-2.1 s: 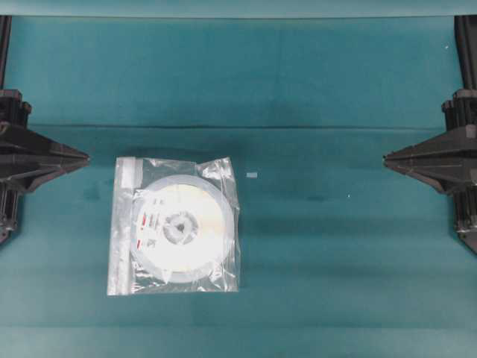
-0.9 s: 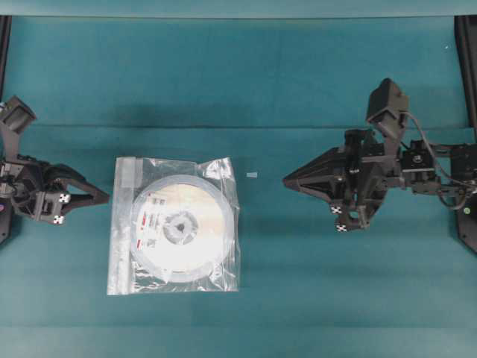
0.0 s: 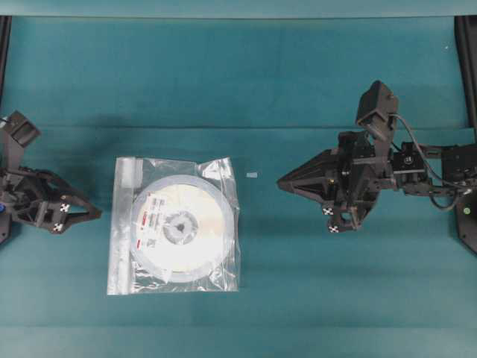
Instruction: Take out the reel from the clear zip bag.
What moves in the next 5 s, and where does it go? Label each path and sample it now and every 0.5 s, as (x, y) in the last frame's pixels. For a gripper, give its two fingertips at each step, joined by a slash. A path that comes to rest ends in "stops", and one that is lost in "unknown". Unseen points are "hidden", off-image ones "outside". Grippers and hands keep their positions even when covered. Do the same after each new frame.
robot's left gripper: (87, 198)/(102, 214) (107, 200)/(124, 217) (113, 203)/(128, 217) (127, 203)/(140, 215) (131, 208)/(133, 210) (132, 205)/(133, 205) stops
robot's right gripper: (282, 181)/(283, 180) (281, 182)/(282, 181) (281, 184)/(282, 183) (281, 188)/(282, 186) (280, 192)/(281, 191) (272, 215)/(282, 201) (244, 227)/(263, 204) (219, 227)/(239, 204) (212, 224)/(234, 203) (218, 226)/(240, 205) (223, 225)/(245, 204)

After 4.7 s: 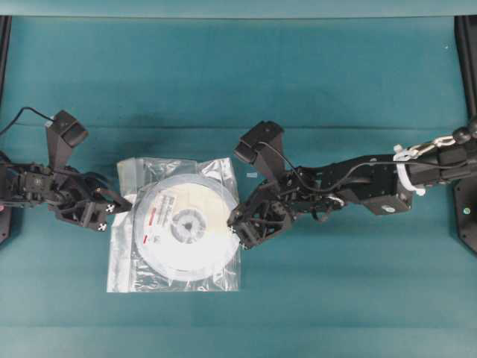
white labelled reel: (188, 227) (189, 227) (179, 231) (174, 234) (170, 238) (170, 239) (184, 235) (210, 232) (238, 229) (266, 227) (286, 226)
robot's right gripper: (220, 226)/(241, 204) (222, 224)/(244, 203) (207, 222)/(229, 201) (205, 226)/(227, 205) (202, 222)/(217, 208) (210, 220)/(217, 215) (230, 220)/(235, 216) (255, 218)/(259, 214) (284, 213)/(287, 210) (321, 210)/(324, 208) (336, 212)/(338, 210)

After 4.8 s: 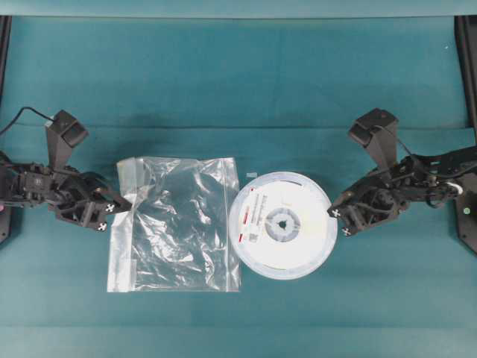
white labelled reel: (282, 225) (290, 226) (297, 227) stops
robot's left gripper: (132, 205)/(132, 205) (132, 205)/(132, 205) (132, 205)/(132, 205) (133, 204)/(133, 205) (133, 203)/(133, 204) (127, 193)/(140, 205) (117, 191)/(137, 209) (109, 175)/(119, 203) (96, 165)/(91, 210) (79, 151)/(68, 203) (73, 146)/(60, 199)
robot's right gripper: (330, 210)/(332, 208) (341, 213)/(343, 211) (347, 211)/(349, 210) (342, 210)/(348, 206) (335, 221)/(361, 202) (337, 218)/(361, 197) (332, 212)/(354, 190) (322, 200)/(337, 171) (337, 205)/(340, 160) (381, 196)/(374, 142) (392, 199)/(383, 144)

